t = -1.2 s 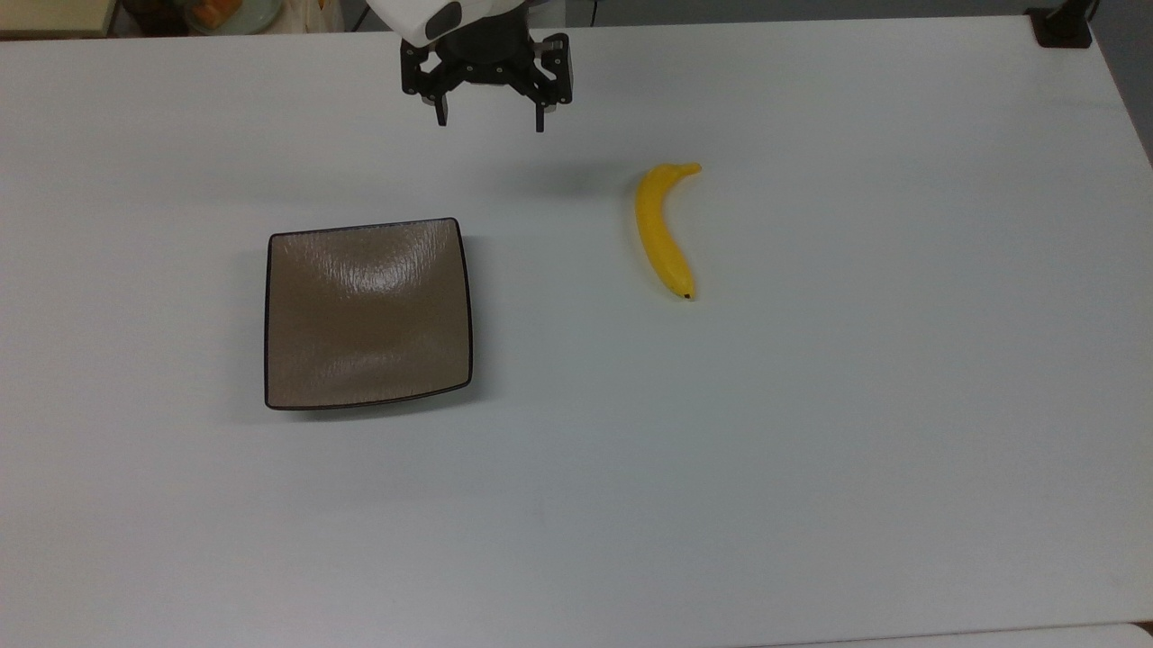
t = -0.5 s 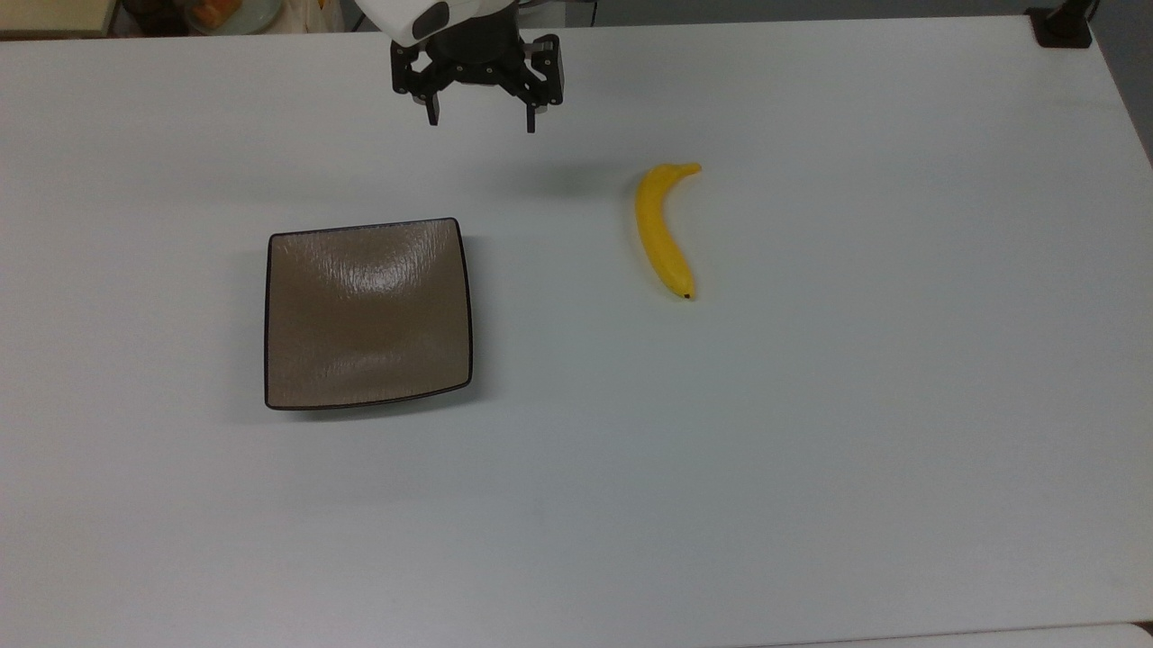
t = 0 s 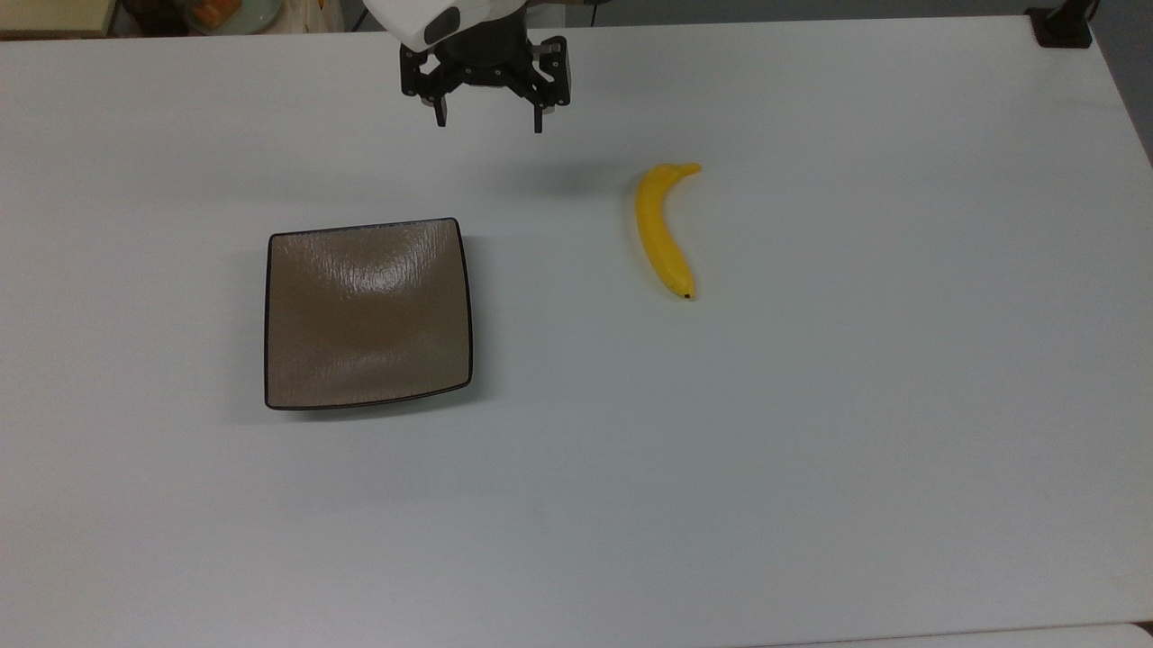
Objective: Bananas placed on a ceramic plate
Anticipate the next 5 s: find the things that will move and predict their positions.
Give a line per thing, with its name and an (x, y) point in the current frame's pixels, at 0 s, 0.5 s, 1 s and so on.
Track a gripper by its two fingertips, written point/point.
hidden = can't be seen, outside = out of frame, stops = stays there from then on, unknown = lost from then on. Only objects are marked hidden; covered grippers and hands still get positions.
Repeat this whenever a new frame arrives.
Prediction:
yellow banana: (656, 227) (656, 227) (656, 227) (656, 227) (656, 227) (669, 231) (618, 238) (506, 247) (403, 269) (366, 297) (377, 297)
gripper: (450, 121)/(537, 128) (503, 123)/(587, 124) (569, 157)/(648, 154) (613, 195)/(687, 190) (631, 217)/(692, 212) (654, 222)/(677, 220) (619, 232)/(644, 230) (480, 242)/(506, 244) (375, 241)/(405, 244) (326, 236)/(412, 247) (372, 197)/(457, 211)

